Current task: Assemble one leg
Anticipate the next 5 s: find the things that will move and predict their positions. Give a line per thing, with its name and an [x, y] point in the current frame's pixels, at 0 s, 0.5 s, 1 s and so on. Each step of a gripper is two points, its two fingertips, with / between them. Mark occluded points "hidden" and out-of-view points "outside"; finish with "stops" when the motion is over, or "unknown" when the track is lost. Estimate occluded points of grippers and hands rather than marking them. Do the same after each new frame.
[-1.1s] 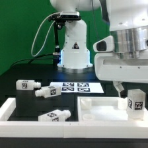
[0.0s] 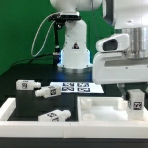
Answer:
gripper: [129, 100]/[144, 99] [130, 99]/[142, 101] [135, 98]/[140, 102] [126, 98]/outside [122, 99]/outside [129, 100]/[147, 100] [131, 100]/[143, 101] [133, 99]/[140, 102] [133, 97]/[142, 104] [123, 99]/outside [125, 100]/outside

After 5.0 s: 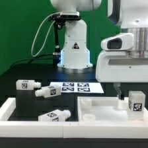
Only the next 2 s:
gripper: [125, 100]/outside [132, 100]/[144, 100] [133, 98]/[143, 101] [137, 98]/[140, 102] [138, 98]/[138, 103]

